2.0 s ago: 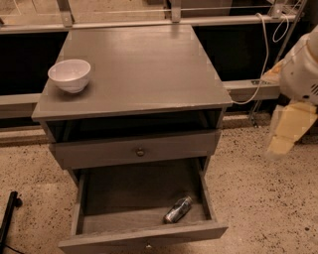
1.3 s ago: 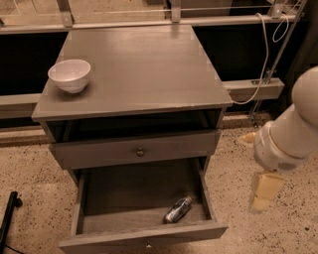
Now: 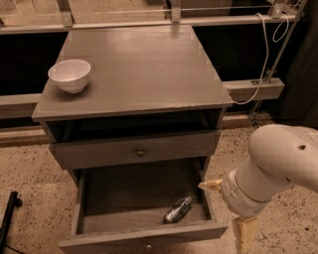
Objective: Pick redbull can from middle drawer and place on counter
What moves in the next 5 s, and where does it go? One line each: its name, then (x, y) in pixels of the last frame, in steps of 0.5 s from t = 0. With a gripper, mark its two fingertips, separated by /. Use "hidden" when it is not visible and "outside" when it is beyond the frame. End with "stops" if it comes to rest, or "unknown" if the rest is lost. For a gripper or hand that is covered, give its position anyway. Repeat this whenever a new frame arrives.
robot gripper: (199, 186)/(242, 252) (189, 186)/(236, 250) (161, 179)/(206, 233) (146, 173)/(188, 219) (154, 171)/(195, 214) (164, 170)/(203, 211) (170, 177)/(203, 212) (171, 185)/(199, 212) (171, 191)/(193, 211) (173, 198)/(192, 215) (173, 199)/(188, 213)

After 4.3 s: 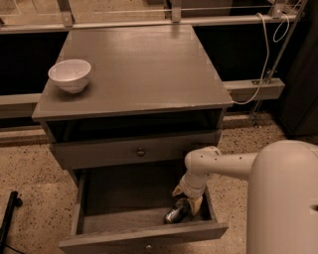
redbull can: (178, 210) (177, 209) (173, 207) (175, 191) (178, 175) (182, 151) (191, 110) (188, 79) (177, 67) (167, 70) (160, 77)
robot gripper: (172, 195)/(194, 215) (174, 200)/(189, 214) (172, 196)/(185, 209) (174, 179)/(189, 193) (176, 161)/(192, 177) (180, 135)/(197, 152) (189, 92)/(208, 111) (190, 67)/(204, 87) (181, 58)/(190, 78) (172, 61)/(181, 81) (163, 69)/(171, 88)

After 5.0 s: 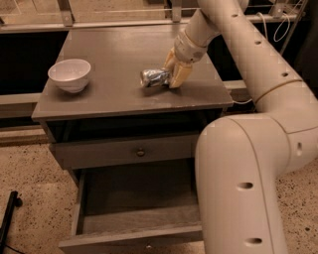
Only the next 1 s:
redbull can: (160, 77) (158, 75) (156, 72)
robot gripper: (163, 69)/(171, 88) (163, 65)/(173, 89) (163, 57)/(181, 95)

